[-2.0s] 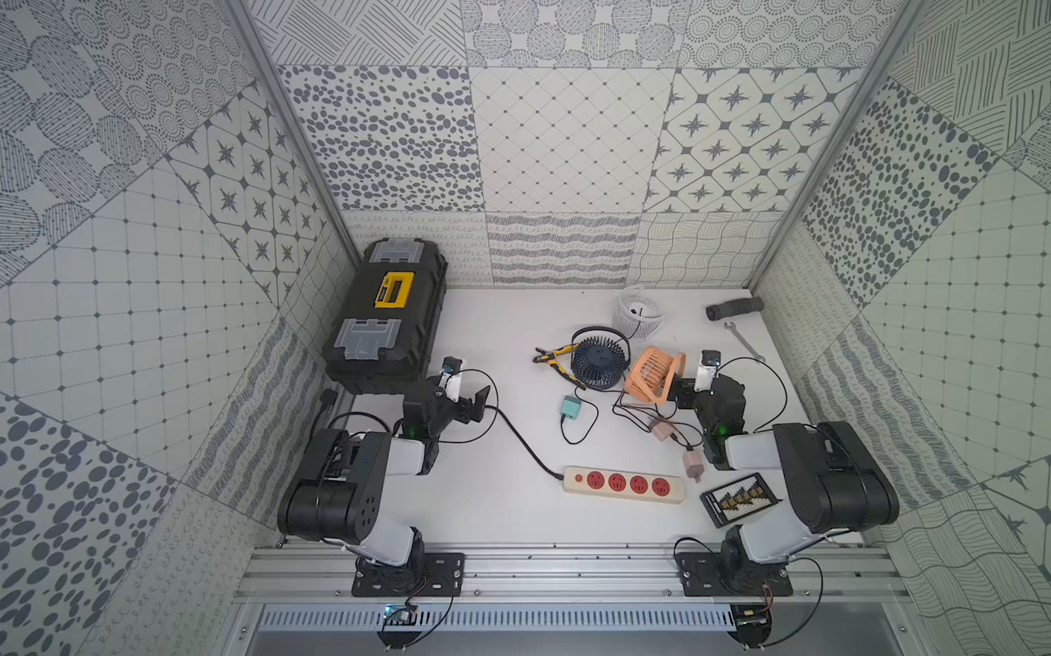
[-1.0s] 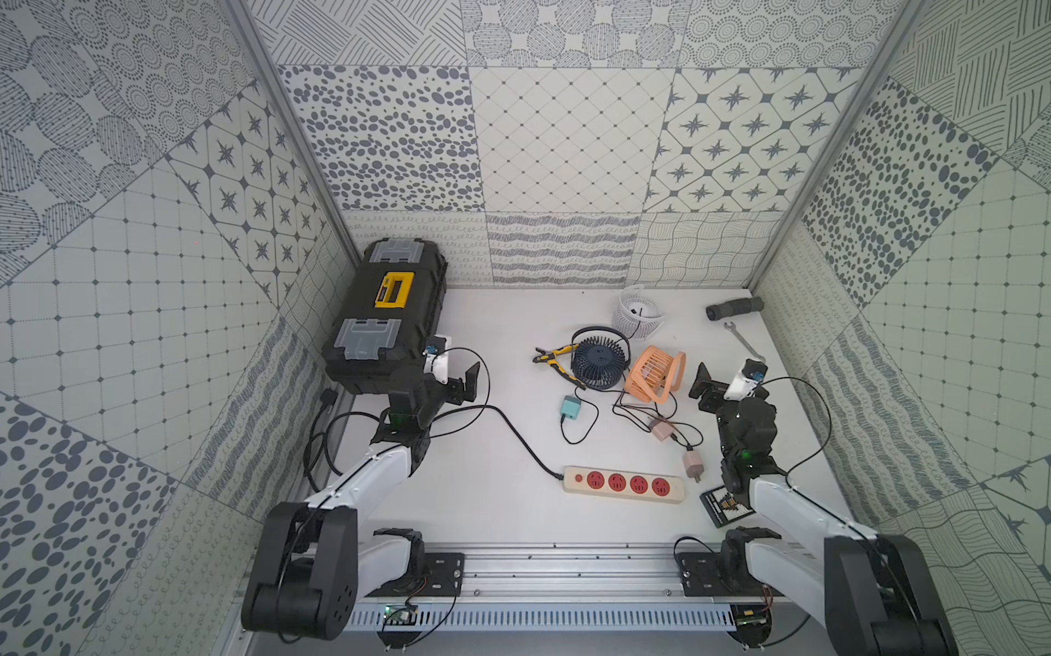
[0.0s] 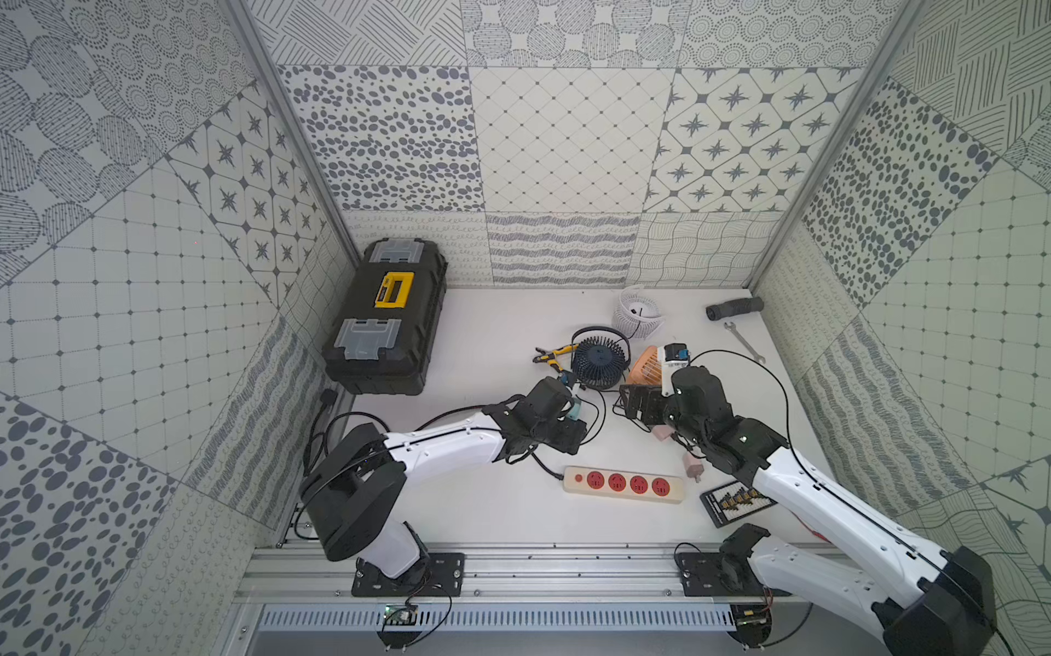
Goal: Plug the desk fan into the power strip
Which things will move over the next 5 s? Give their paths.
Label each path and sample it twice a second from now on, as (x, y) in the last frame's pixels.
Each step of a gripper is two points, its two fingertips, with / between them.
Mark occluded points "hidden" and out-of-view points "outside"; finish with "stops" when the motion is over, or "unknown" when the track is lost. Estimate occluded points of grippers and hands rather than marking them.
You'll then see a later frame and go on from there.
teal plug adapter: (570, 407) hidden hidden hidden hidden (529, 353) (486, 304) (471, 264) (467, 230) (512, 351) (542, 391)
left gripper: (583, 428)/(567, 405) (586, 419)/(565, 405) (585, 413)/(565, 403) (585, 409)/(567, 399) (579, 397)/(562, 387) (535, 364)/(521, 354) (497, 314)/(479, 306) (486, 275)/(461, 264) (483, 243)/(455, 230) (521, 361)/(507, 347) (548, 401)/(543, 387)
right gripper: (626, 417)/(621, 387) (630, 415)/(625, 384) (632, 419)/(627, 387) (633, 420)/(628, 388) (635, 421)/(630, 389) (641, 416)/(635, 381) (644, 400)/(632, 362) (644, 401)/(629, 362) (638, 408)/(626, 373) (642, 416)/(635, 389) (604, 430)/(594, 406)

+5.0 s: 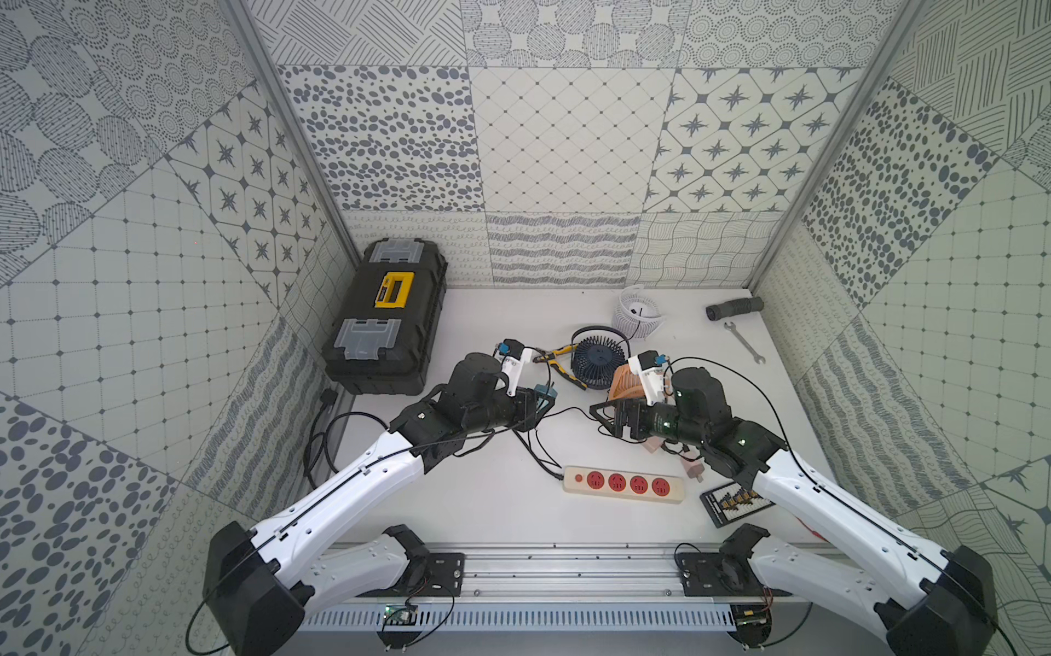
teal plug adapter: (544, 394) (544, 390) (535, 382) (534, 375) (537, 371) (535, 365) (532, 362) (538, 367) (561, 379) (595, 408) (600, 456)
left gripper: (550, 403)/(545, 389) (551, 396)/(546, 381) (544, 385)/(538, 371) (544, 378)/(537, 365) (543, 375)/(537, 363) (541, 370)/(534, 358) (537, 366)/(532, 353) (538, 371)/(536, 356) (537, 385)/(540, 364) (531, 434)/(542, 411) (540, 477)/(546, 464)
right gripper: (601, 431)/(591, 407) (549, 419)/(563, 399) (547, 416)/(568, 401) (534, 409)/(553, 394) (533, 395)/(549, 379) (530, 377)/(546, 364) (528, 373)/(542, 358) (535, 377)/(548, 365) (559, 390)/(572, 380) (597, 418)/(606, 405) (602, 463)/(610, 451)

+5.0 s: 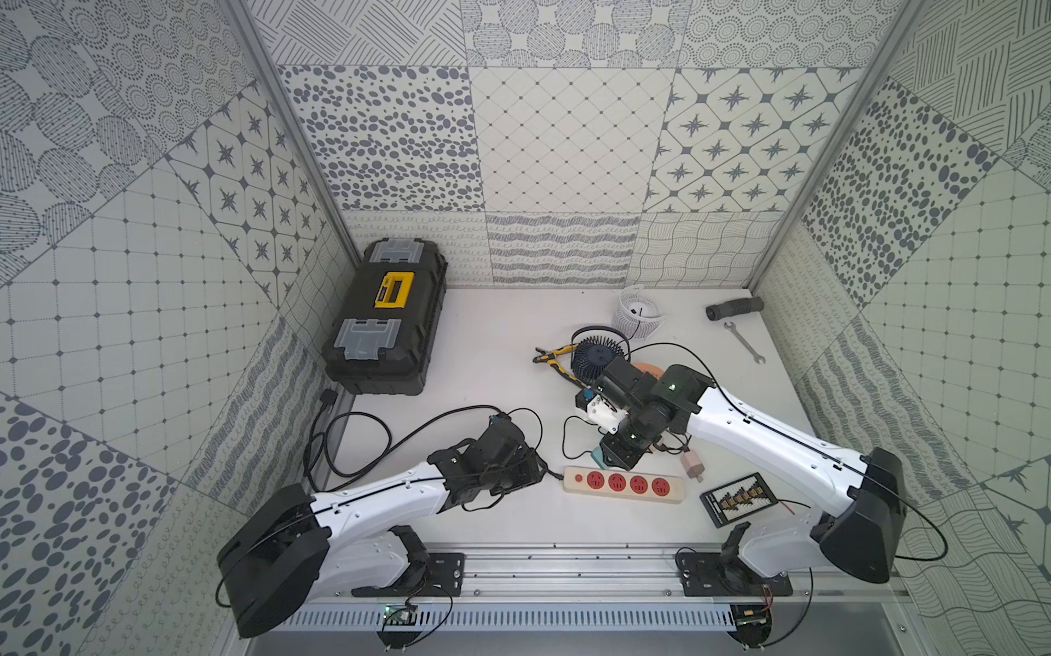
left gripper: (540, 477)/(547, 464) (541, 467)/(542, 455) (546, 450)/(544, 438) (552, 425)/(549, 414) (557, 403)/(554, 393) stops
right gripper: (603, 462)/(611, 449) (596, 467)/(606, 456) (596, 463)/(606, 452) (594, 455)/(606, 450) (590, 445)/(606, 450) stops

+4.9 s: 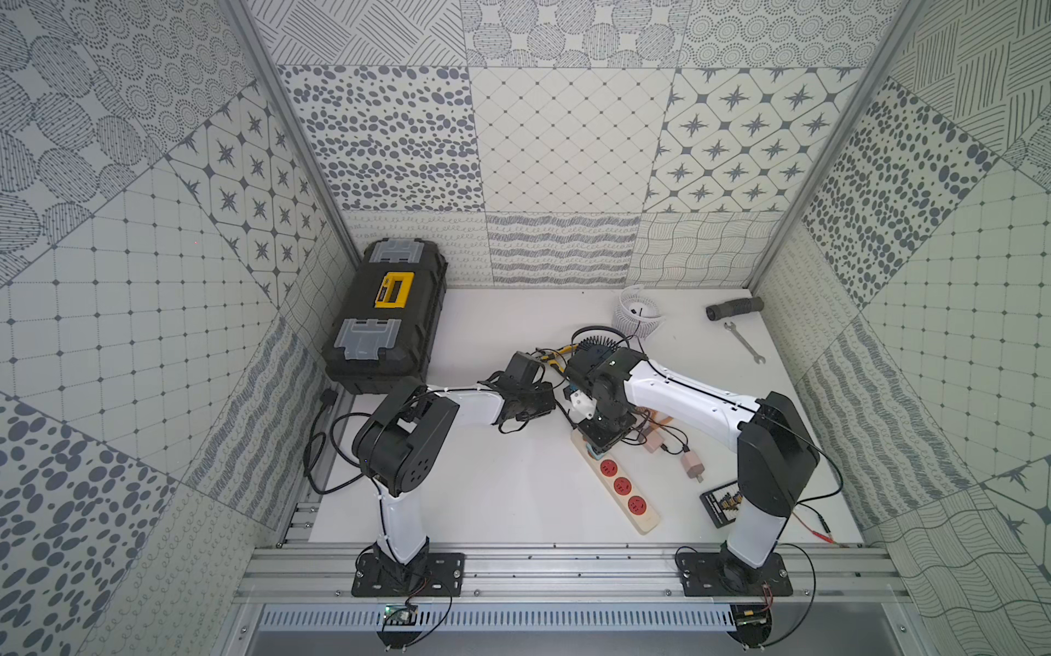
left gripper: (555, 403)/(552, 394) (555, 403)/(552, 394) (545, 418)/(547, 408) (537, 432)/(544, 420) (537, 433)/(544, 421) (555, 438)/(562, 428) (566, 440)/(571, 430) stops

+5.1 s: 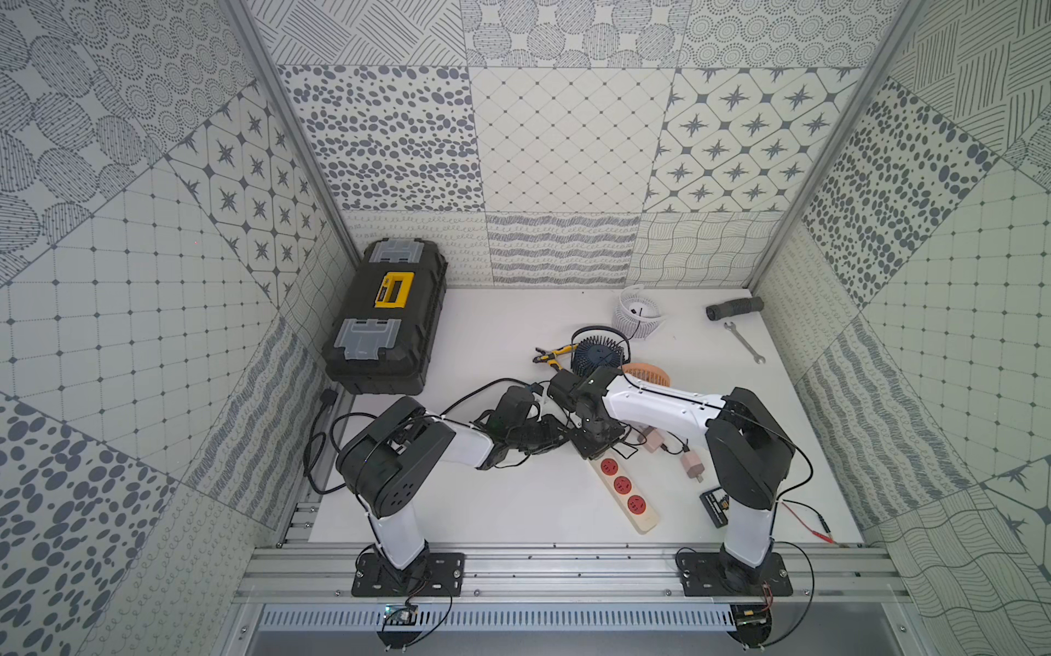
beige power strip with red sockets: (616, 481) (616, 481) (593, 457) stops
pink plug adapter: (693, 464) (693, 464) hidden (693, 464) (693, 464) (693, 464) (686, 469) (680, 467) (677, 456) (671, 387) (656, 349)
left gripper: (567, 440)/(571, 430) (558, 438)/(563, 428) (532, 438)/(543, 421) (520, 442)/(535, 421) (527, 446)/(545, 420) (562, 462)/(581, 441) (562, 462)/(583, 438) (561, 460)/(582, 435) (560, 459)/(581, 431) (562, 443)/(587, 412) (580, 428)/(608, 394)
right gripper: (586, 456)/(603, 448) (583, 458)/(599, 449) (561, 439)/(579, 429) (538, 418)/(532, 395) (614, 415)/(609, 389) (667, 441)/(677, 418) (665, 458)/(688, 462) (669, 464)/(689, 464) (667, 454)/(685, 454) (665, 388)/(670, 376) (654, 351)/(649, 334)

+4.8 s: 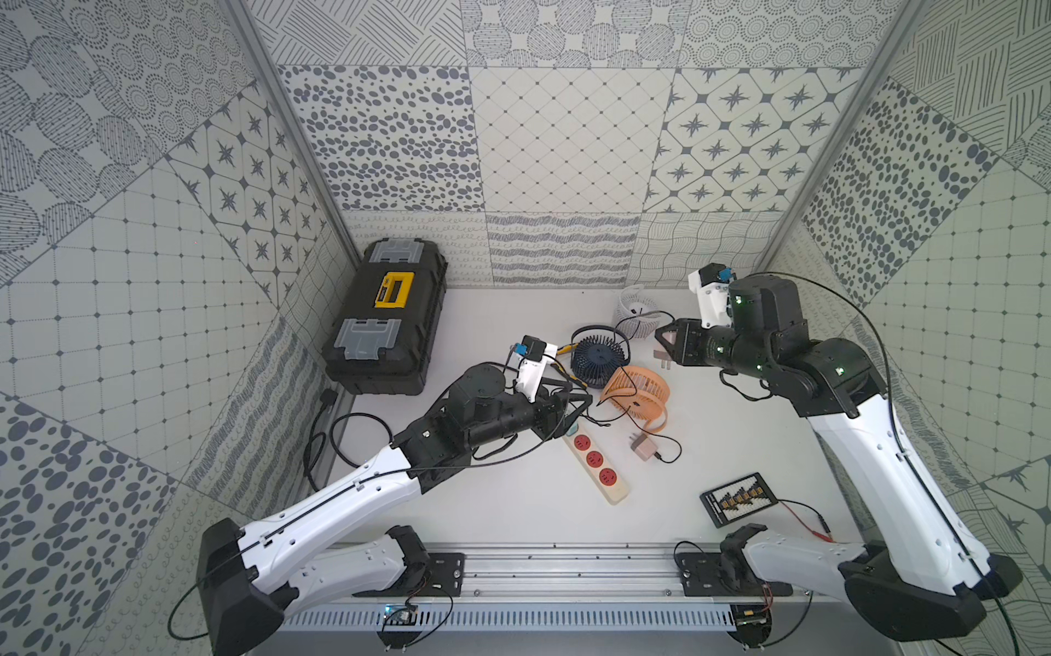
pink plug adapter: (665, 348) (642, 351) (626, 353) (618, 352) (613, 351) (603, 365) (595, 396) (597, 417) (596, 424) stops
left gripper: (567, 431)/(593, 397) (600, 422)/(630, 389) (617, 409)/(645, 377) (611, 397)/(631, 365) (608, 379)/(622, 358) (600, 380)/(615, 371) (591, 406)/(608, 403) (591, 424)/(611, 428) (590, 430)/(610, 437) stops
right gripper: (662, 351)/(657, 333) (641, 352)/(637, 335) (627, 353)/(622, 336) (622, 352)/(616, 335) (620, 355)/(611, 337) (626, 368)/(620, 346) (618, 403)/(612, 384) (619, 414)/(609, 399) (615, 420)/(604, 407) (612, 426)/(599, 413) (611, 426)/(598, 415)

